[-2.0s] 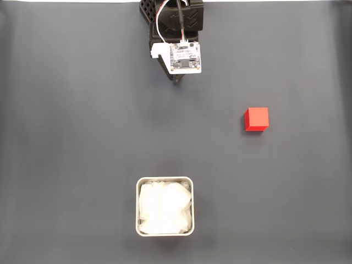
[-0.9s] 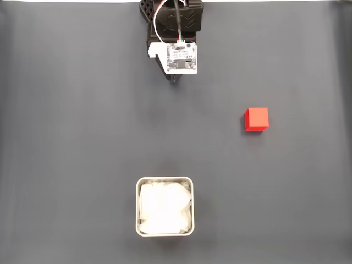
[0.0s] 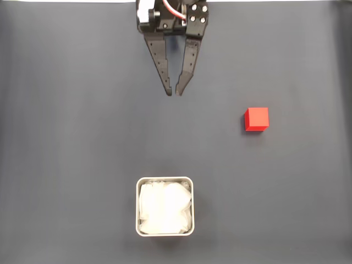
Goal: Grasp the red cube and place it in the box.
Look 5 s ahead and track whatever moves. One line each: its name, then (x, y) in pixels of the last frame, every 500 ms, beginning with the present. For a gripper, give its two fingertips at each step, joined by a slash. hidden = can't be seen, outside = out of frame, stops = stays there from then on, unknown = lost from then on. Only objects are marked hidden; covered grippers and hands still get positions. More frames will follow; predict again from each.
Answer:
black robot gripper: (169, 95)/(178, 95) (176, 95)/(184, 96) (211, 91)/(218, 90) (234, 89)/(245, 84) (243, 89)/(261, 80) (253, 90)/(277, 75) (251, 98)/(276, 79) (247, 108)/(273, 86) (244, 116)/(270, 94) (243, 121)/(270, 100) (244, 122)/(271, 100)

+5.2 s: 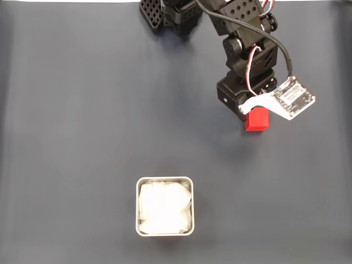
red cube: (256, 119) (256, 119) (260, 121) (267, 120) (267, 120) (267, 120) (268, 119) (271, 121) (260, 135) (234, 152) (212, 161)
black robot gripper: (244, 122)/(272, 100) (246, 124)/(273, 103) (251, 128)/(277, 107) (260, 127)/(284, 104) (262, 128)/(281, 111) (262, 129)/(280, 114) (263, 128)/(281, 114) (265, 130)/(285, 116) (250, 143)/(274, 132) (220, 157)/(250, 152) (197, 164)/(229, 163)

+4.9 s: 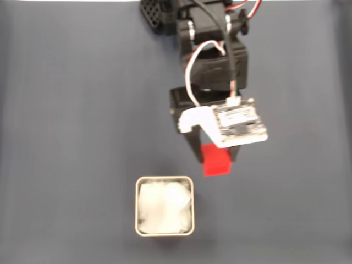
red cube: (216, 160) (195, 169) (182, 182) (177, 194) (167, 202) (164, 203) (165, 206) (167, 212) stops
black robot gripper: (201, 163)/(233, 161) (180, 171)/(212, 173) (167, 184)/(199, 188) (162, 196)/(194, 200) (153, 202)/(184, 207) (150, 203)/(181, 208) (150, 203)/(191, 205) (150, 204)/(210, 200) (150, 205)/(211, 201) (152, 197)/(192, 196) (158, 157)/(167, 158)

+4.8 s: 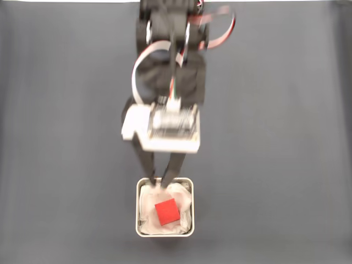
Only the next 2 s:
black robot gripper: (154, 185)/(163, 188) (165, 113)/(172, 114) (168, 85)/(173, 87) (169, 80)/(175, 82) (169, 80)/(175, 82)

